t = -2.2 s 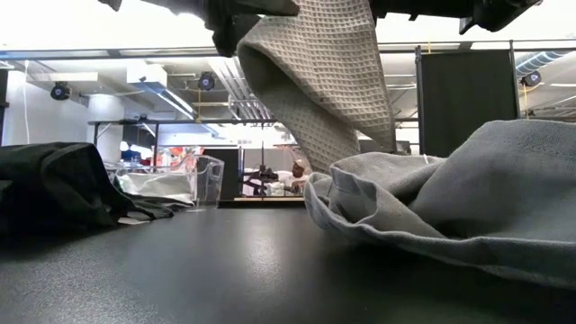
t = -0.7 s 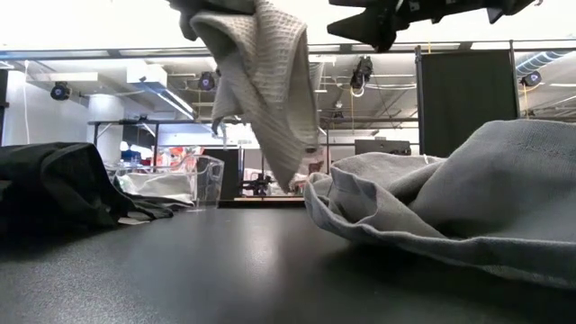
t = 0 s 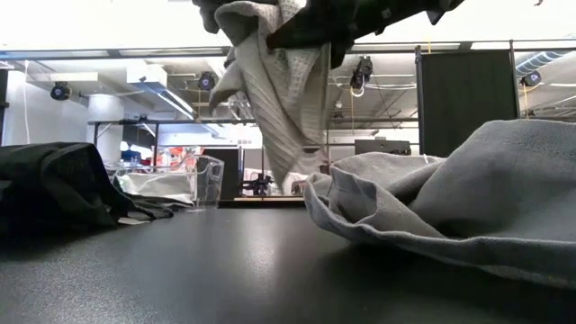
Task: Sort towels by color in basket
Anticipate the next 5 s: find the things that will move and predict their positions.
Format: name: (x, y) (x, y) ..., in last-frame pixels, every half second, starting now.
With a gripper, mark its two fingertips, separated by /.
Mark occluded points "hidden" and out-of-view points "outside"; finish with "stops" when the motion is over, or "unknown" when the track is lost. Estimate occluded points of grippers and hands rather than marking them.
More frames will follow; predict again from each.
beige waffle towel: (275, 83) (279, 72) (290, 67) (307, 71) (308, 73) (307, 77) (290, 87) (237, 114) (210, 130) (183, 126) (148, 122)
left gripper: (273, 4)/(271, 11) (263, 4)/(259, 16) (238, 59)/(233, 39) (250, 35)/(241, 21) (278, 24)/(268, 18) (292, 58)/(287, 56) (281, 71)/(277, 72) (231, 101)/(227, 102) (205, 114)/(201, 115) (179, 111)/(174, 112) (147, 107)/(142, 108)
right gripper: (266, 41)/(279, 29) (275, 57)/(280, 49) (283, 47)/(284, 41) (302, 47)/(303, 41) (303, 47)/(304, 42) (303, 43)/(304, 37) (304, 46)/(304, 40) (325, 53)/(322, 48) (326, 70)/(323, 66) (325, 73)/(322, 70) (326, 77)/(324, 74)

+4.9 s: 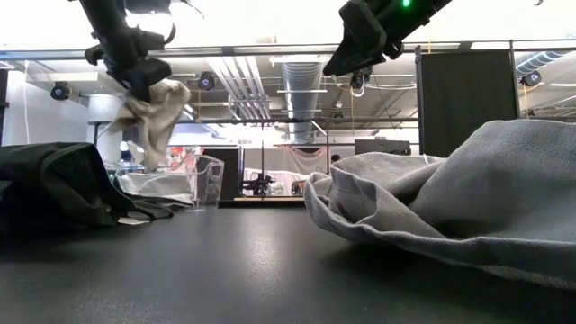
beige waffle towel: (151, 115) (136, 148) (150, 169) (151, 178) (151, 182) (151, 181) (153, 181) (156, 183) stops
left gripper: (149, 102)/(145, 103) (137, 131)/(132, 131) (154, 158)/(149, 158) (151, 168)/(147, 168) (156, 176)/(151, 176) (160, 175)/(156, 175) (164, 172)/(159, 171) (166, 167)/(160, 166) (163, 176)/(158, 175) (161, 169)/(157, 168) (170, 139)/(167, 138)
right gripper: (326, 76)/(323, 72) (328, 85)/(326, 81) (329, 86)/(327, 82) stops

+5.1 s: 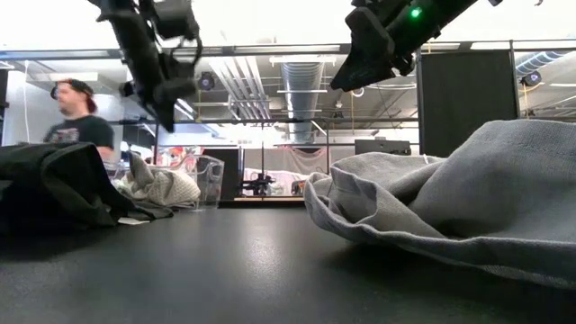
grey cloth with tag: (464, 203) (464, 203) (464, 203) (464, 203) (464, 203) (464, 203) (464, 203) (464, 203) (460, 205) (414, 174) (358, 136)
left gripper: (173, 132)/(169, 131) (169, 128)/(164, 130) (168, 129)/(163, 132) (138, 141)/(131, 144) (124, 132)/(116, 135) (130, 111)/(123, 114) (145, 77)/(140, 80) (161, 64)/(157, 69) (167, 67)/(163, 72) (186, 46)/(182, 51) (208, 19)/(204, 24)
right gripper: (333, 89)/(330, 86) (346, 87)/(341, 81) (367, 87)/(363, 81) (392, 93)/(388, 83) (390, 80)/(392, 57) (380, 61)/(379, 46) (348, 52)/(343, 45) (372, 139)/(346, 136) (377, 175)/(354, 171) (361, 127)/(346, 122) (342, 63)/(334, 58)

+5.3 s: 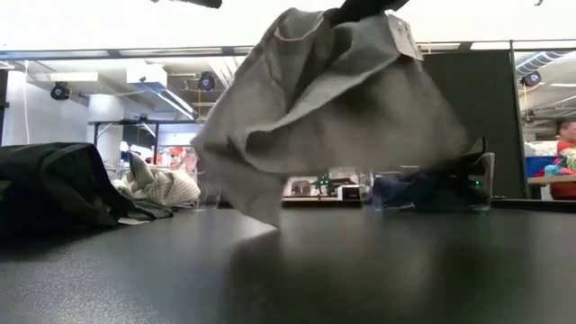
grey cloth with tag: (324, 112) (346, 133) (348, 133) (347, 134) (346, 135) (330, 130) (281, 114) (243, 102) (245, 102) (238, 101) (287, 81)
left gripper: (221, 3)/(218, 7) (259, 8)/(250, 0) (278, 3)/(265, 0) (301, 3)/(284, 13) (319, 9)/(299, 34) (291, 13)/(285, 26) (272, 7)/(268, 15) outside outside outside outside
right gripper: (331, 24)/(328, 19) outside (331, 1)/(327, 0) (331, 2)/(327, 0) (331, 4)/(328, 0) (329, 4)/(326, 0) outside outside (318, 25)/(319, 15) (294, 17)/(297, 10) outside

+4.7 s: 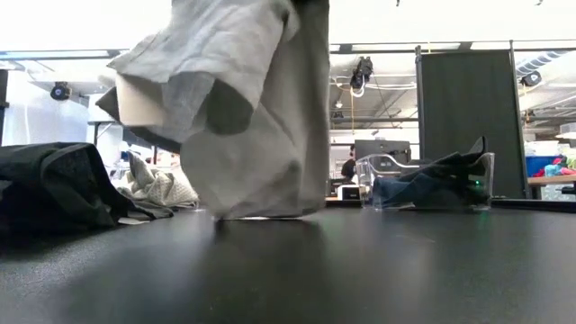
grey cloth with tag: (236, 99) (321, 69) (334, 62) (331, 62) (328, 61) (324, 66) (312, 77) (293, 76) (271, 69) (278, 47) (290, 37)
left gripper: outside (188, 5)/(182, 0) (209, 7)/(202, 0) (236, 8)/(228, 0) (259, 19)/(252, 10) (270, 34)/(265, 25) outside outside outside outside outside

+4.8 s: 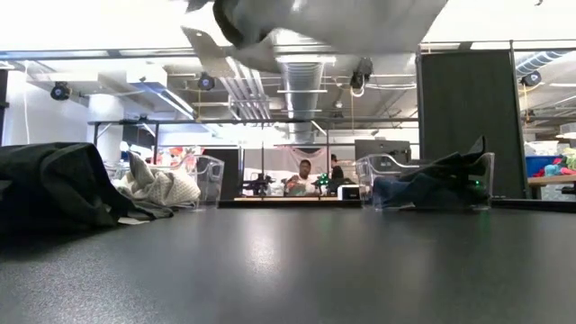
grey cloth with tag: (315, 16) (251, 69) (245, 81) (245, 83) (239, 90) (241, 88) (241, 76) (251, 73) (260, 65) (249, 45) (236, 29)

